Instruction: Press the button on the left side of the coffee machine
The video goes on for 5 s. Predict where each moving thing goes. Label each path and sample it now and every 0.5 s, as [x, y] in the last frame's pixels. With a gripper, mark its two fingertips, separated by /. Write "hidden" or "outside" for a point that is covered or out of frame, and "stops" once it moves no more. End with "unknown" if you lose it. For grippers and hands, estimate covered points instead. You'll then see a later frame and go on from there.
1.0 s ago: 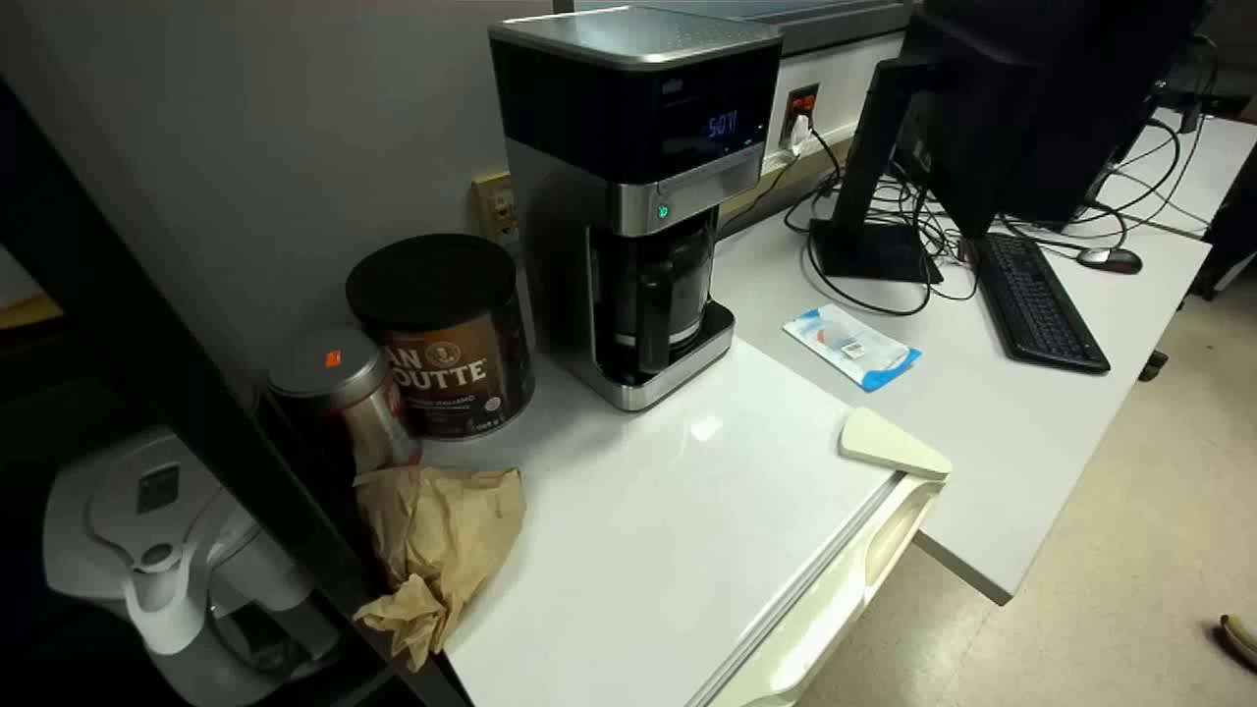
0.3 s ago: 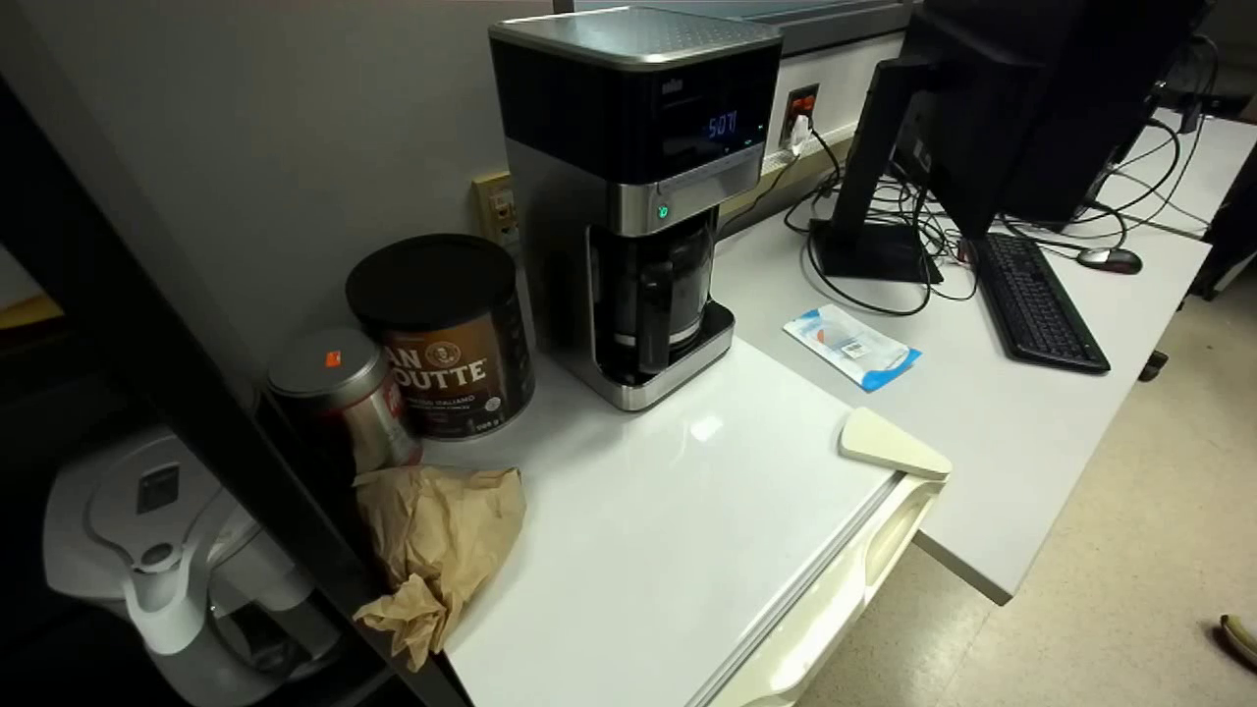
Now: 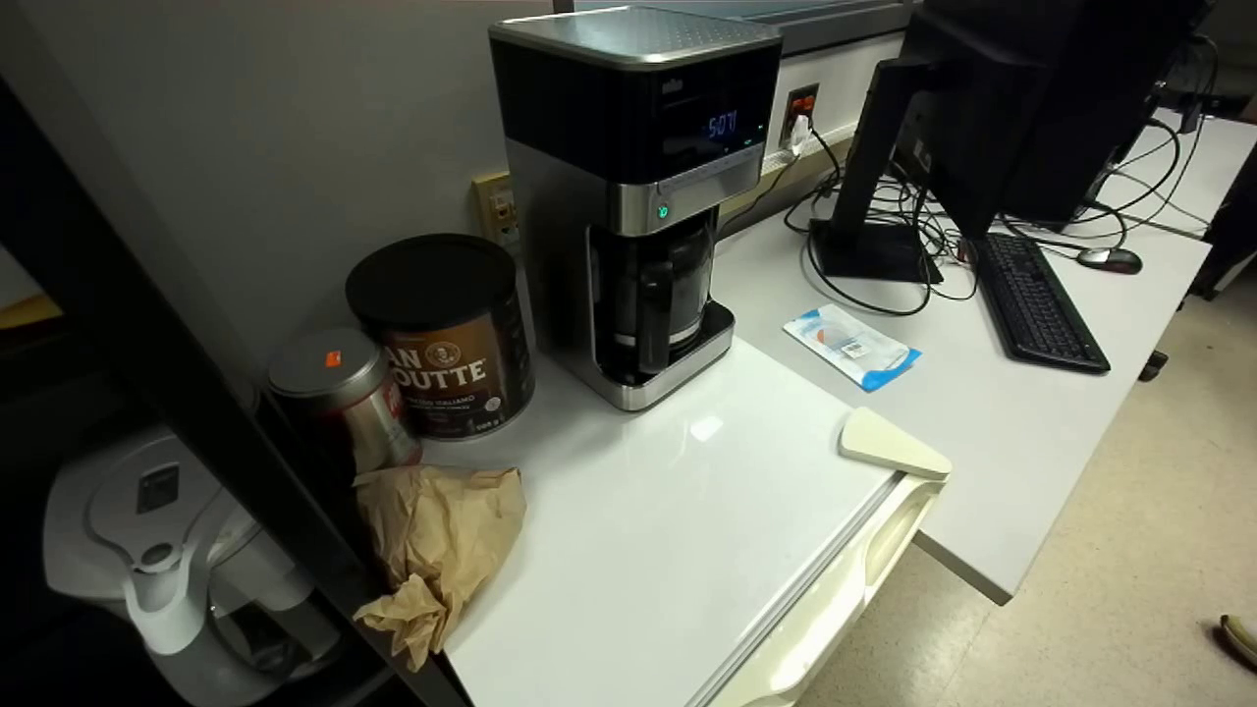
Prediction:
gripper: outside outside outside outside outside outside [1197, 199]/[1211, 231] [1039, 212]/[1039, 213] [928, 220]/[929, 221] [822, 222]/[822, 223] [739, 214]/[740, 215]

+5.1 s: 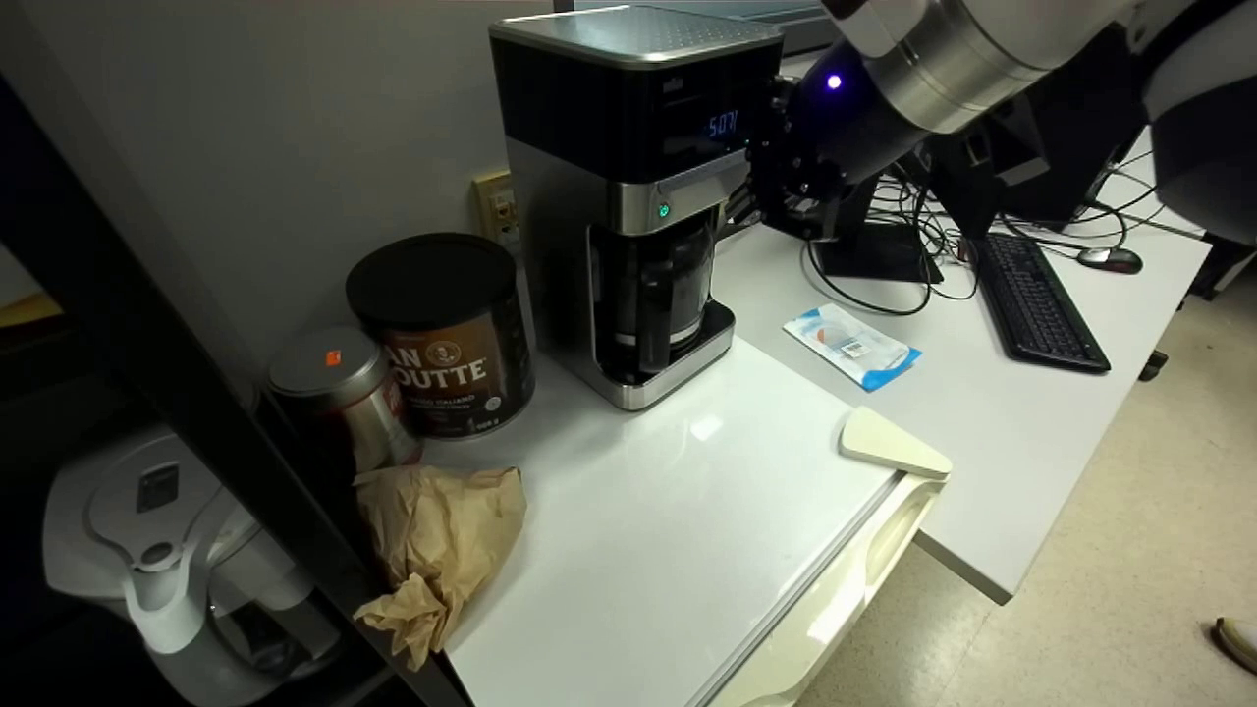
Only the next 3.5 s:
gripper: [732, 215]/[732, 216] [693, 231]/[694, 233] [674, 223]/[674, 224] [666, 227]/[667, 228] [661, 222]/[661, 223] [657, 215]/[658, 216] [677, 242]/[678, 244] [735, 304]/[735, 305]

